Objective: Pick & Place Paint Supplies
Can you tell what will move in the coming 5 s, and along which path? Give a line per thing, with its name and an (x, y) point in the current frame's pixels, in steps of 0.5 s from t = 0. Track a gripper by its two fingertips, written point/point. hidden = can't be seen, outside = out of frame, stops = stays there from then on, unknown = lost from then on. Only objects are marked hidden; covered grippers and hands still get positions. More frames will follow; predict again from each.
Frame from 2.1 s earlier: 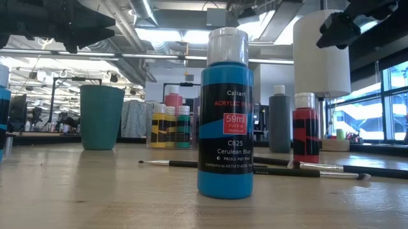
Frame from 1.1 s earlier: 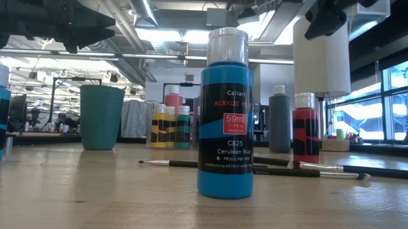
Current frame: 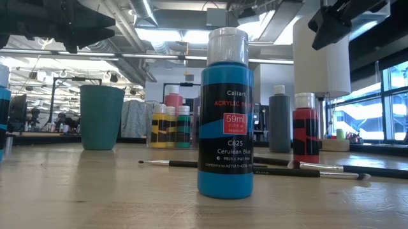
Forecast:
robot's right gripper: (346, 8)/(315, 41) (342, 9)/(312, 40) (326, 8)/(300, 38) (315, 14)/(288, 43) (323, 58)/(301, 72) (324, 76)/(303, 89) (317, 80)/(297, 92) (317, 90)/(297, 101) (314, 92)/(295, 102) (317, 100)/(298, 109) (315, 106)/(295, 114)

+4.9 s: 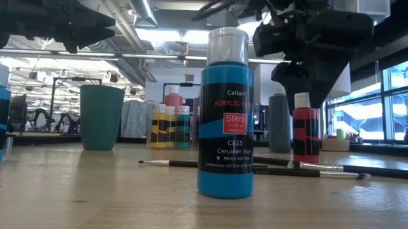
small red paint bottle: (306, 128) (306, 128) (306, 128) (306, 128) (306, 128) (306, 128) (306, 128) (307, 128) (311, 128) (309, 112) (267, 46)
robot's right gripper: (314, 103)/(294, 111) (318, 114)/(297, 120) (318, 114)/(297, 120) (316, 115)/(294, 120) (315, 115)/(295, 120) (311, 116)/(298, 119) (310, 116)/(299, 119) (311, 116)/(301, 119) (311, 116)/(301, 118) (316, 107)/(307, 110) (260, 16)/(258, 24)

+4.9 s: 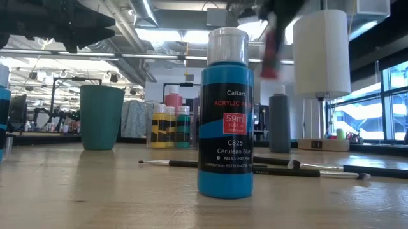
small red paint bottle: (273, 50) (244, 27) hidden hidden hidden hidden hidden hidden hidden hidden hidden
robot's right gripper: (276, 35)/(272, 42) (235, 20)/(241, 27) (223, 56)/(230, 60) (234, 62)/(241, 65) (232, 78)/(238, 79) (230, 83)/(237, 85) (229, 92)/(236, 93) (229, 104)/(235, 104) (223, 109)/(230, 109) (215, 116)/(224, 117) (221, 117)/(229, 118)

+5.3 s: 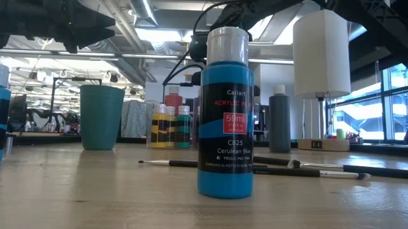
robot's right gripper: (221, 117)/(230, 118) (219, 122)/(228, 123) (218, 123)/(228, 124) (218, 123)/(229, 124) (219, 124)/(231, 125) (218, 125)/(234, 127) (220, 108)/(236, 110) (221, 84)/(235, 88) (224, 38)/(233, 45) outside (328, 23)/(330, 29)

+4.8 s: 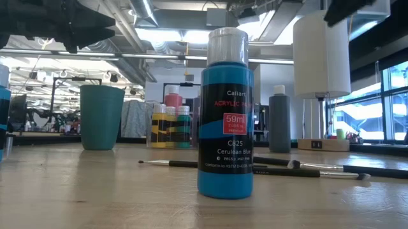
robot's left gripper: (115, 32)/(115, 23) (115, 32)/(115, 23) (115, 32)/(115, 22) (115, 33)/(115, 22) (118, 29)/(117, 20) (121, 24)/(121, 12) (127, 24)/(131, 11) outside (172, 13)/(172, 6) (173, 52)/(166, 46) (168, 79)/(153, 74)
robot's right gripper: (327, 12)/(331, 18) (315, 25)/(316, 28) (311, 19)/(315, 22) (309, 18)/(316, 18) (306, 26)/(313, 25) (304, 29)/(311, 26) (302, 31)/(308, 29) (318, 22)/(320, 26) (327, 35)/(329, 39) stops

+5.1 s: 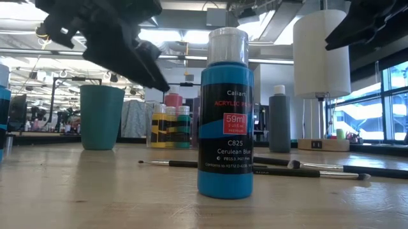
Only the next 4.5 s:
robot's left gripper: (168, 88)/(154, 84) (155, 81)/(139, 74) (157, 104)/(140, 101) (153, 131)/(133, 127) (160, 135)/(140, 134) (158, 136)/(142, 135) (160, 135)/(145, 136) (161, 137)/(148, 135) (152, 163)/(139, 167) (153, 164)/(141, 170)
robot's right gripper: (328, 35)/(329, 42) (327, 28)/(326, 38) (326, 26)/(325, 36) (328, 26)/(325, 37) (329, 25)/(325, 38) (332, 22)/(327, 37) (336, 19)/(329, 36) stops

